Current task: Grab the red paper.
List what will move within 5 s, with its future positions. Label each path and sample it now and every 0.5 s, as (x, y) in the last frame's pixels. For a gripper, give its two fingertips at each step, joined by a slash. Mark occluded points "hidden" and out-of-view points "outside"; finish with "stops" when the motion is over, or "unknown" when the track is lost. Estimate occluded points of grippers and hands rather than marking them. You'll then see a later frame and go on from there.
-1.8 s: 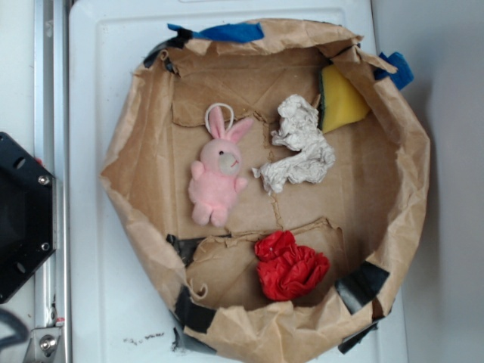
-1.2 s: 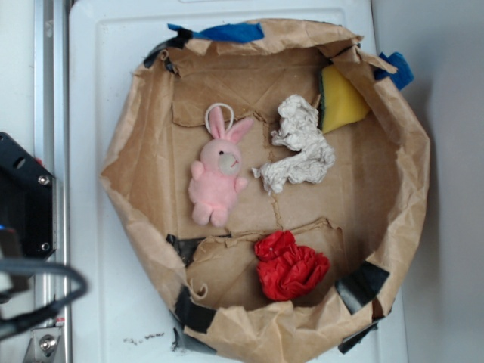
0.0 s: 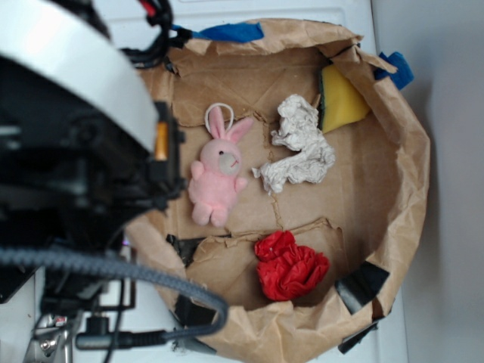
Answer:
crumpled red paper: (290, 267) (290, 267) (290, 267) (290, 267) (290, 267) (290, 267) (291, 267) (294, 268) (304, 273) (305, 277) (295, 279)
black robot gripper: (83, 140)/(155, 151) (150, 127)/(221, 139) (200, 117)/(268, 132) (208, 115)/(276, 132) (221, 121)/(287, 144) (236, 168)/(299, 197) (246, 223)/(308, 253) (255, 244)/(317, 268) (268, 251)/(327, 270) (268, 227)/(328, 248) (256, 183)/(320, 207)

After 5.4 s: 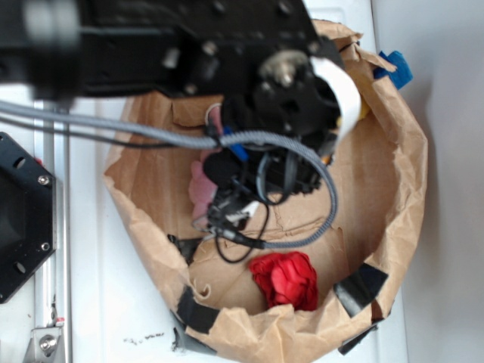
crumpled red paper: (287, 281) (297, 281) (297, 283) (302, 286) (312, 285) (313, 286) (314, 287) (318, 291) (329, 300) (326, 295) (308, 278)
black robot gripper: (246, 147)/(314, 174) (244, 151)/(310, 182) (253, 202)/(315, 233) (266, 237)/(325, 263) (280, 248)/(337, 271) (280, 251)/(337, 275) (278, 253)/(335, 279) (284, 261)/(337, 287) (301, 274)/(348, 297) (297, 266)/(346, 286) (276, 242)/(329, 265)

